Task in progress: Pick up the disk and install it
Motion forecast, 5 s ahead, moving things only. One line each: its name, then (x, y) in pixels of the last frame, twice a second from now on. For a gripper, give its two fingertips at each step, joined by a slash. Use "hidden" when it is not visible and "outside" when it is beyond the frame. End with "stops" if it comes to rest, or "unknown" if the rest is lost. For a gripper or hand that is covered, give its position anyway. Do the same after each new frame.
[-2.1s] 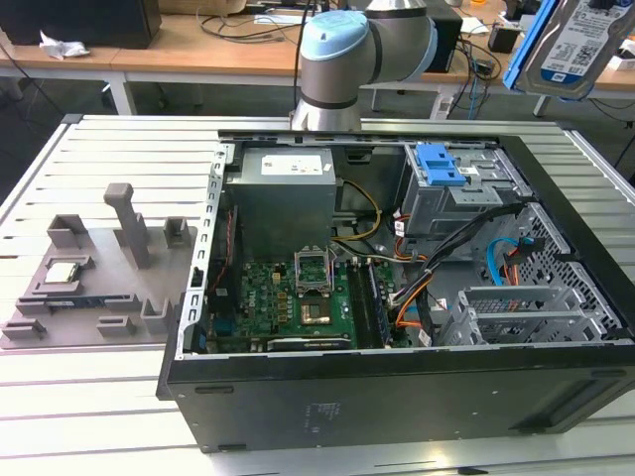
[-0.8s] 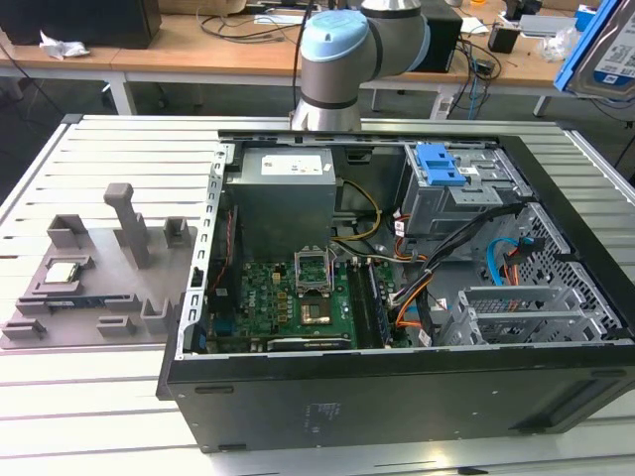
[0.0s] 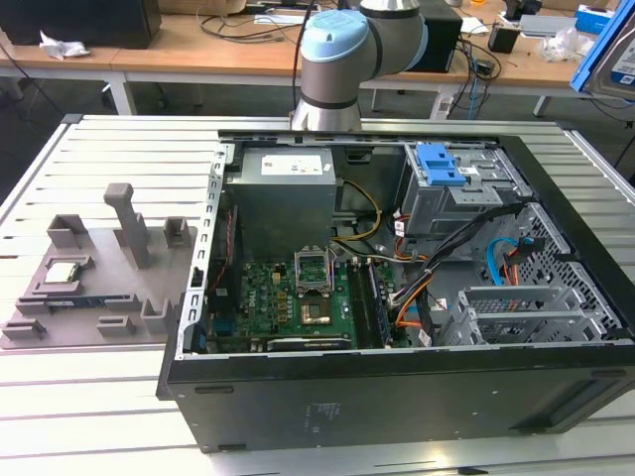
hard disk in blue caddy: (631, 32) (633, 34) (633, 36) (633, 38) (633, 41) (633, 43) (633, 45) (633, 47) (633, 50) (633, 55) (633, 61)

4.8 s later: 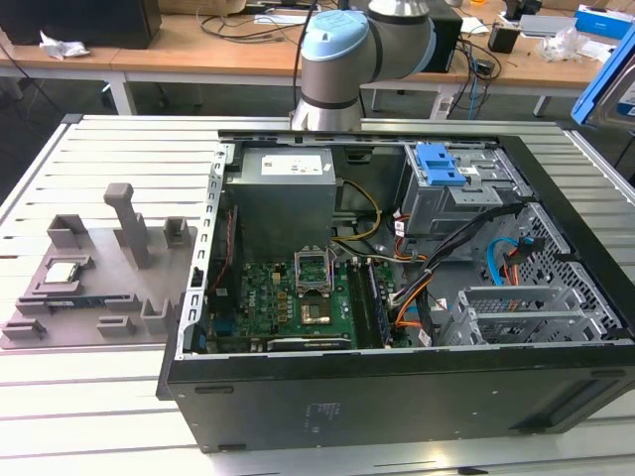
hard disk in blue caddy: (633, 59) (633, 64) (633, 69) (633, 75) (633, 81) (633, 95) (633, 110) (633, 127) (633, 140) (633, 156) (633, 169)

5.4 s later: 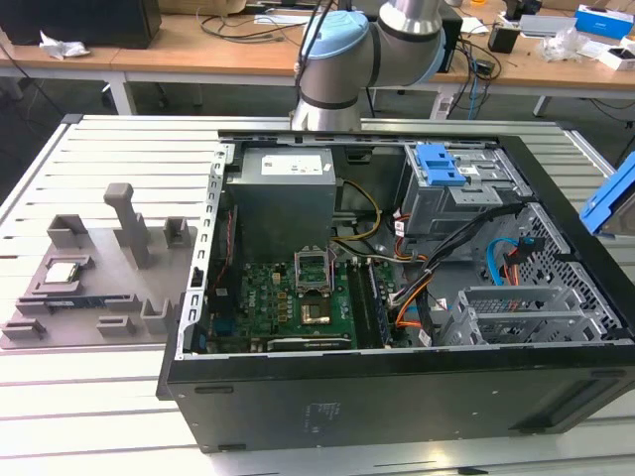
hard disk in blue caddy: (633, 179) (633, 195) (633, 209) (633, 225) (633, 239) (633, 255) (633, 273) (633, 286) (633, 281) (633, 276) (633, 270)

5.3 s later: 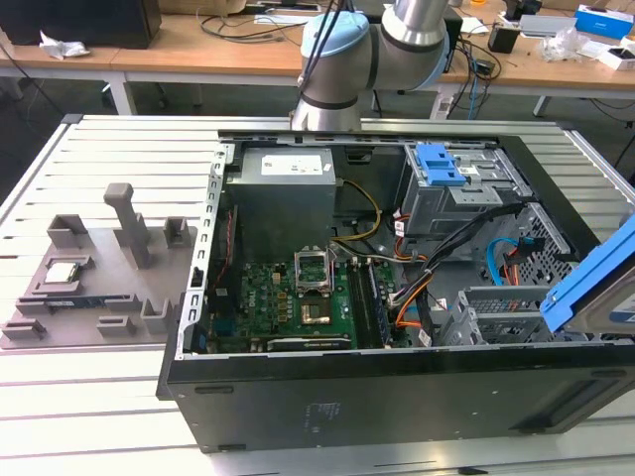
hard disk in blue caddy: (633, 267) (632, 261) (630, 254) (626, 246) (621, 240) (615, 236) (605, 232) (594, 230) (585, 228) (580, 229) (578, 230)
gripper: outside outside outside outside outside (627, 198)/outside (612, 203)/(633, 230) (596, 206)/(616, 232) (576, 208)/(594, 233) stops

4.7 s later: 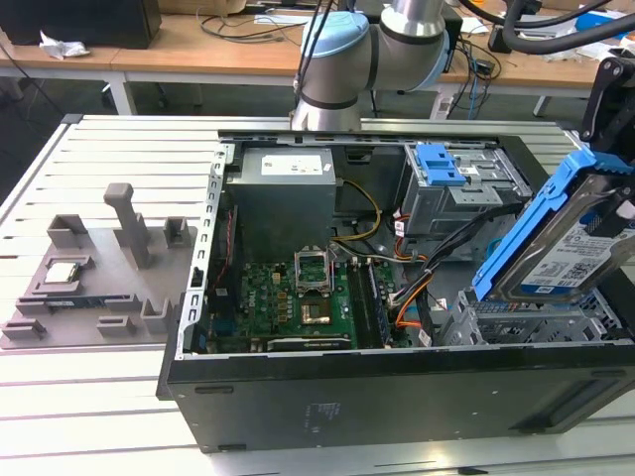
hard disk in blue caddy: (578, 229) (577, 231) (575, 234) (574, 237) (566, 244) (556, 252) (546, 260) (536, 271) (528, 284) (519, 297) (504, 319)
gripper: (572, 209)/(589, 233) (572, 209)/(589, 233) (567, 216)/(583, 240) (566, 218)/(583, 241) (558, 229)/(574, 252) (549, 238)/(563, 262) (531, 241)/(544, 265) (525, 251)/(537, 274) (519, 259)/(531, 282) stops

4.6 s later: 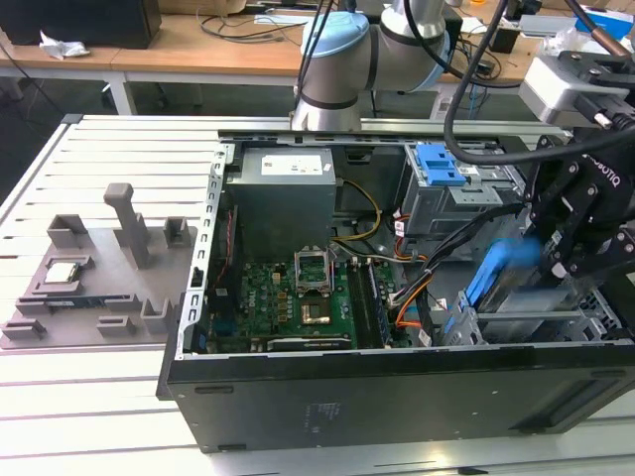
hard disk in blue caddy: (517, 299) (501, 324) (498, 329) stops
gripper: (519, 259)/(531, 283) (518, 256)/(533, 286) (523, 268)/(526, 274) (525, 271)/(525, 271) (525, 271)/(525, 271) (545, 262)/(545, 263) (542, 240)/(542, 241) (537, 233)/(546, 248) (534, 234)/(546, 253) (524, 236)/(535, 254) (522, 240)/(533, 257)

